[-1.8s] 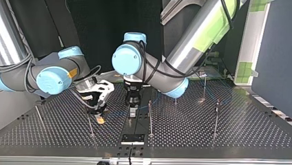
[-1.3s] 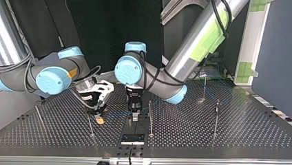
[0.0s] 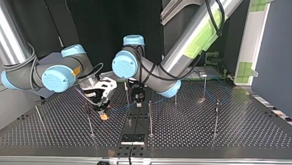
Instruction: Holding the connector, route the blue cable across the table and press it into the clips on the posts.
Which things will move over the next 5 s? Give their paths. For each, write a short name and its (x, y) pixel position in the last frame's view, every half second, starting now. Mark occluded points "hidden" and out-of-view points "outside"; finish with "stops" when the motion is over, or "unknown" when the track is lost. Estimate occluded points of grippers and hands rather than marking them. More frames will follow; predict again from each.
blue cable with connector: (180, 90) (179, 88) (178, 87) (177, 85) (177, 85) (176, 85) (176, 85) (174, 86) (173, 86) stops
robot's left gripper: (139, 106) (141, 98) (141, 90) (142, 78) (137, 79) (137, 82) (136, 86) (139, 96) (139, 93) (137, 90) (133, 80)
robot's right gripper: (107, 113) (110, 101) (113, 90) (113, 83) (114, 73) (111, 79) (108, 82) (106, 84) (102, 89) (100, 89) (99, 89)

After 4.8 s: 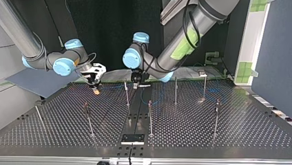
blue cable with connector: (172, 86) (171, 86) (169, 86) (169, 86) (169, 86) (169, 86) (169, 86) (169, 86) (169, 86) (168, 87) (166, 87)
robot's left gripper: (136, 85) (126, 76) (114, 71) (116, 70) (112, 77) (116, 83) (116, 86) (119, 84) (116, 86) (114, 88) (111, 91)
robot's right gripper: (99, 89) (98, 89) (95, 88) (94, 88) (94, 88) (94, 88) (95, 88) (95, 88) (95, 88) (95, 89) (88, 97)

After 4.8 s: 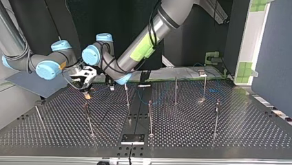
blue cable with connector: (167, 87) (163, 88) (161, 89) (159, 90) stops
robot's left gripper: (113, 90) (106, 95) (103, 99) (101, 103) (106, 115) (107, 113) (108, 110) (108, 109) (97, 105) (102, 101) (106, 95)
robot's right gripper: (91, 93) (81, 100) (75, 102) (71, 107) (71, 108) (68, 111) (67, 111) (67, 111) stops

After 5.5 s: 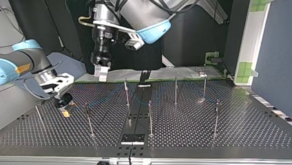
robot's left gripper: (100, 78) (105, 71) (112, 61) (126, 56) (147, 58) (159, 52) (164, 44) stops

